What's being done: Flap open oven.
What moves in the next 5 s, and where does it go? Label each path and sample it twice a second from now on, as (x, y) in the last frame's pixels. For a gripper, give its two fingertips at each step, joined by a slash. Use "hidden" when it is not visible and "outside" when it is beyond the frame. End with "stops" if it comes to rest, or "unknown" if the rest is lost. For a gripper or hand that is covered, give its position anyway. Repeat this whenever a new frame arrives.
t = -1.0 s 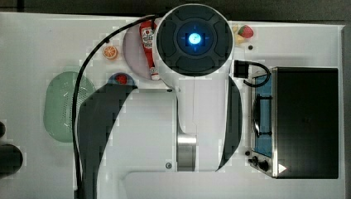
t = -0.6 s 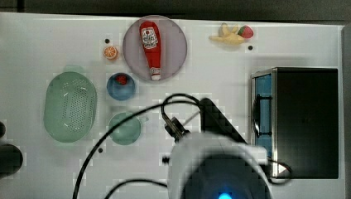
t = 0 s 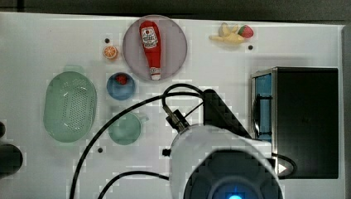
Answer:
blue oven door with black handle: (262, 114) (262, 114) (262, 114) (262, 114) (262, 114) (262, 114) (262, 114) (256, 114) (249, 114) (238, 114) (232, 114)
gripper: (198, 147)/(185, 129) (208, 143)/(199, 132) (243, 139)/(233, 132) (278, 130)/(268, 126) (283, 123)/(273, 122) (274, 122)/(265, 121) (273, 120)/(264, 120) (267, 118)/(258, 118) (248, 115)/(239, 116) (225, 113)/(219, 114) (213, 120)/(207, 121)

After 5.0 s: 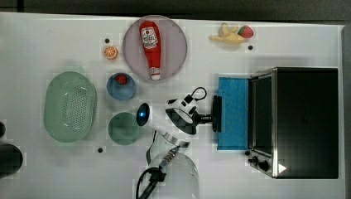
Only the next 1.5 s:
gripper: (213, 120)/(207, 121) (204, 117)/(197, 114) (193, 102)/(186, 95) (197, 110)/(190, 100)

